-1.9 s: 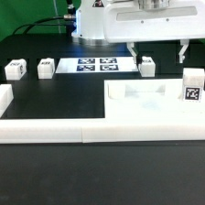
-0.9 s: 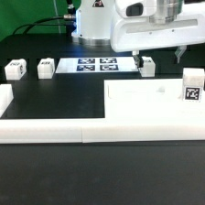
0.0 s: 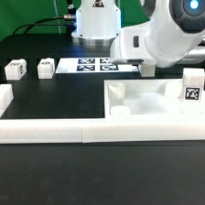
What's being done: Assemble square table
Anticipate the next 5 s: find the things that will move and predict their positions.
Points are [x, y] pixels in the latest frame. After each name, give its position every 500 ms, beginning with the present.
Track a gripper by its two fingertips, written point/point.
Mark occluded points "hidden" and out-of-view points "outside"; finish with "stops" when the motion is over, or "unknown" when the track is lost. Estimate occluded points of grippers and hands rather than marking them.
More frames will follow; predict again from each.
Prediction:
white table leg: [147, 67] [146, 67] [146, 67] [145, 62] [140, 40] [130, 23] [122, 22] [114, 34] [102, 51] [108, 64] [121, 73]
gripper: [138, 64]/[165, 63] [134, 68]/[161, 68] [140, 69]/[152, 69] [139, 69]/[151, 69] [131, 33]/[145, 32] [124, 29]/[139, 27] [114, 14]/[132, 12] [101, 32]/[121, 31] [87, 40]/[108, 41] [98, 57]/[118, 57] [113, 61]/[133, 61]

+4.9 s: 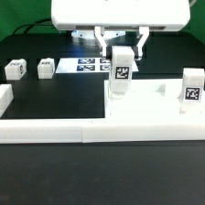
white table leg: [121, 71] [123, 78] [124, 85] [125, 87] [125, 87] [125, 87] [121, 87] [120, 88] [122, 89] [123, 89] [124, 89]
gripper: [112, 60]/[132, 60] [114, 70]/[133, 70] [114, 77]/[133, 77] [103, 77]/[144, 78] [102, 78]/[144, 78] [109, 83]/[152, 78] [102, 86]/[136, 83] [110, 85]/[128, 84] [114, 84]/[127, 87] [121, 84]/[123, 89] [117, 83]/[146, 88]

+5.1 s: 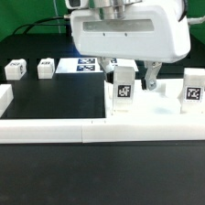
white table leg: [124, 89] [124, 89] [120, 90] [118, 90] [118, 90] [119, 90] [120, 91] [118, 91] stops
white table leg: [194, 91] [194, 91] [194, 91] [193, 91] [193, 91] [193, 91] [193, 91] [193, 91] [193, 91] [190, 91] [189, 91]
gripper: [116, 83]/[146, 88] [101, 91]/[142, 88] [113, 90]/[130, 90] [118, 86]/[127, 91] [120, 89]/[123, 95] [118, 86]/[146, 94] [98, 90]/[139, 89] [109, 90]/[128, 90] [114, 89]/[127, 93] [115, 88]/[119, 95] [110, 90]/[143, 94]

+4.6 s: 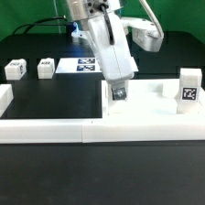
white square tabletop: [151, 103] [151, 103] [151, 103] [153, 102] [153, 102] [150, 103] [149, 103] [149, 103] [153, 102] [153, 101] [154, 99]
white table leg: [189, 91] [189, 91] [189, 91] [193, 90] [193, 90] [189, 91] [187, 91] [187, 91] [193, 90] stops
gripper: [115, 88]/[119, 95] [108, 90]/[142, 94] [101, 93]/[143, 89] [113, 91]/[131, 91] [116, 87]/[127, 92] [114, 88]/[116, 95] [109, 89]/[140, 96] [101, 94]/[143, 91] [110, 93]/[135, 92] [114, 91]/[129, 94] [121, 88]/[127, 95]

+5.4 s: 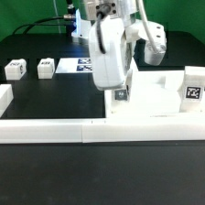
white table leg: [122, 92] [118, 92] stops
white square tabletop: [154, 98] [152, 100] [151, 102] stops
gripper: [125, 89]/[124, 97] [123, 89]/[116, 97] [127, 86]/[112, 102] [136, 54]/[122, 66] [137, 59]/[125, 72] [132, 61]/[130, 71] [120, 59]/[139, 63] [109, 64]/[144, 63] [93, 69]/[134, 65] [91, 78]/[130, 73] [92, 109]/[128, 106]

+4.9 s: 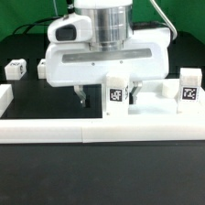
white table leg: [117, 93] [117, 93] [120, 93] [121, 93] [118, 88] [118, 83] [125, 80] [139, 82] [153, 81] hidden hidden
white square tabletop: [151, 103] [151, 103] [152, 102] [153, 102] [134, 96] [117, 91] [108, 90] [112, 93] [118, 96] stops
white table leg: [190, 91] [190, 91] [191, 90] [192, 90] [175, 80] [158, 70] [145, 65] [144, 64] hidden hidden hidden
gripper: [91, 108]/[128, 106] [100, 109]/[119, 107] [104, 108]/[108, 108] [104, 108]/[107, 108] [89, 105]/[92, 104] [87, 106]/[90, 105] [103, 110]/[105, 109] [103, 112]/[103, 110] [126, 113]/[125, 111] [131, 113]/[130, 112] [148, 111]/[146, 110]

